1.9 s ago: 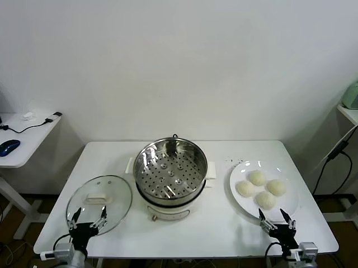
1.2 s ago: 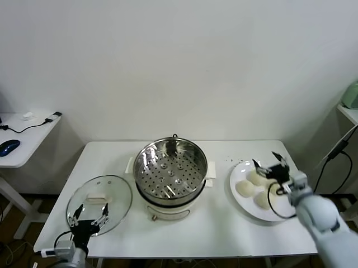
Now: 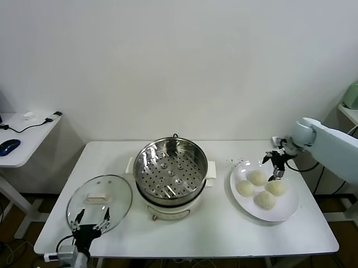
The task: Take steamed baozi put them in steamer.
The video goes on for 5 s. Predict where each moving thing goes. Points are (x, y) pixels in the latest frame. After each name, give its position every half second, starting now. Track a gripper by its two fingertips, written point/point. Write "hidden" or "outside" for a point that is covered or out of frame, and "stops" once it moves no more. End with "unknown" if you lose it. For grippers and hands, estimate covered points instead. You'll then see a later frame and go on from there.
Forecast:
white baozi: (257, 178) (257, 178) (257, 178) (255, 169) (214, 149) (185, 150) (176, 156) (175, 156) stops
robot's right gripper: (263, 166)/(267, 183) (260, 169)/(264, 186) (258, 171)/(262, 185) (251, 155)/(256, 168) (201, 132)/(212, 144) (172, 150)/(189, 156) (167, 152)/(182, 156) (166, 151)/(185, 157) (188, 136)/(207, 148) (241, 152)/(252, 170) (248, 173)/(253, 191)

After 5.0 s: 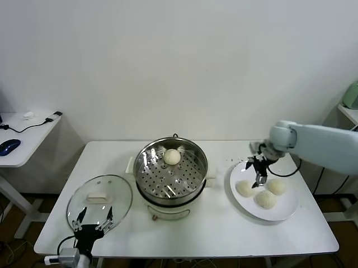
white baozi: (246, 188) (246, 188) (233, 179) (201, 157) (170, 145) (155, 164) (152, 171) stops
robot's left gripper: (86, 208)/(111, 207) (86, 209)/(111, 208) (88, 209)/(113, 208) (90, 204)/(114, 204) (89, 202)/(114, 201) (90, 201)/(115, 200) (90, 201)/(115, 200) (91, 200)/(116, 200) (90, 202)/(115, 201) stops
robot's right gripper: (248, 173)/(253, 191) (246, 180)/(250, 197) (247, 175)/(249, 189) (216, 132)/(218, 146) (163, 144)/(165, 160) (154, 161)/(156, 176) (152, 159)/(155, 179) (197, 139)/(203, 159) (253, 162)/(260, 182) (263, 184)/(269, 204) (267, 189)/(272, 209)

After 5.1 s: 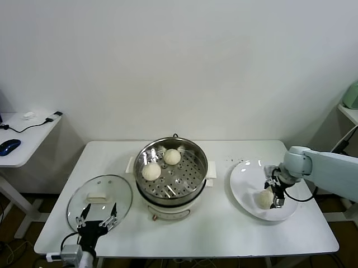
white baozi: (266, 200) (265, 198) (236, 155) (195, 153) (172, 179) (169, 189) stops
robot's left gripper: (90, 204)/(115, 203) (90, 205)/(115, 204) (90, 203)/(116, 202) (89, 203)/(115, 202) (89, 205)/(114, 203) (89, 204)/(114, 203) (90, 204)/(115, 203) (91, 205)/(116, 204) (92, 210)/(117, 209) stops
robot's right gripper: (267, 189)/(272, 209) (265, 188)/(269, 204) (237, 139)/(244, 154) (174, 149)/(190, 160) (164, 179)/(181, 184) (157, 184)/(178, 190) (184, 156)/(206, 166) (261, 149)/(274, 167) (278, 168)/(286, 187) (278, 176)/(284, 194) (278, 181)/(281, 194)

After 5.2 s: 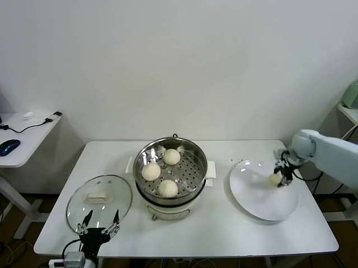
white baozi: (276, 179) (239, 140) (192, 148) (189, 169) (189, 173) stops
robot's left gripper: (92, 211)/(117, 210) (96, 206)/(121, 206) (96, 204)/(121, 204) (96, 205)/(121, 205) (96, 204)/(121, 204) (97, 201)/(122, 201) (93, 195)/(118, 194) (85, 188)/(111, 189) (68, 182)/(96, 185) (83, 193)/(97, 203) (87, 193)/(96, 204)
robot's right gripper: (275, 172)/(279, 185) (235, 133)/(238, 147) (193, 143)/(195, 158) (191, 164)/(193, 178) (187, 162)/(190, 182) (184, 129)/(183, 150) (230, 102)/(216, 118) (261, 130)/(242, 139) (274, 176)/(254, 178) (278, 190)/(257, 190) (278, 194)/(257, 193)

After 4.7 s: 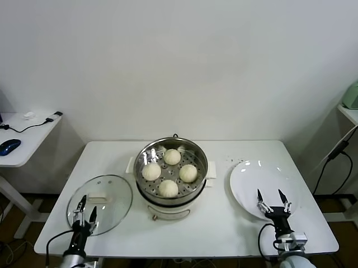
glass lid with white handle: (100, 205) (100, 205) (100, 205) (98, 206) (92, 195) (89, 178) (122, 166) (157, 165) (171, 169) stops
robot's left gripper: (86, 195)/(96, 206) (89, 190)/(96, 201) (91, 186)/(96, 195) (93, 190)/(94, 193) (87, 187)/(87, 188) (76, 160)/(77, 161) (114, 147)/(115, 149) (152, 145)/(153, 147) (166, 149)/(167, 150) (165, 150)/(166, 151) (164, 149)/(165, 153)
robot's right gripper: (278, 192)/(257, 191) (278, 196)/(257, 195) (277, 195)/(256, 194) (276, 194)/(255, 193) (279, 193)/(257, 193) (281, 194)/(258, 193) (278, 195)/(256, 195) (280, 197)/(258, 197) (286, 199)/(263, 197) stops

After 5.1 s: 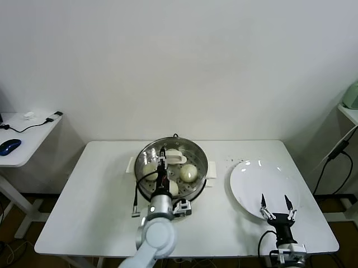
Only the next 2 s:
robot's left gripper: (163, 148)/(165, 154) (161, 144)/(169, 160) (113, 147)/(136, 158) (85, 171)/(108, 174) (85, 183)/(108, 185)

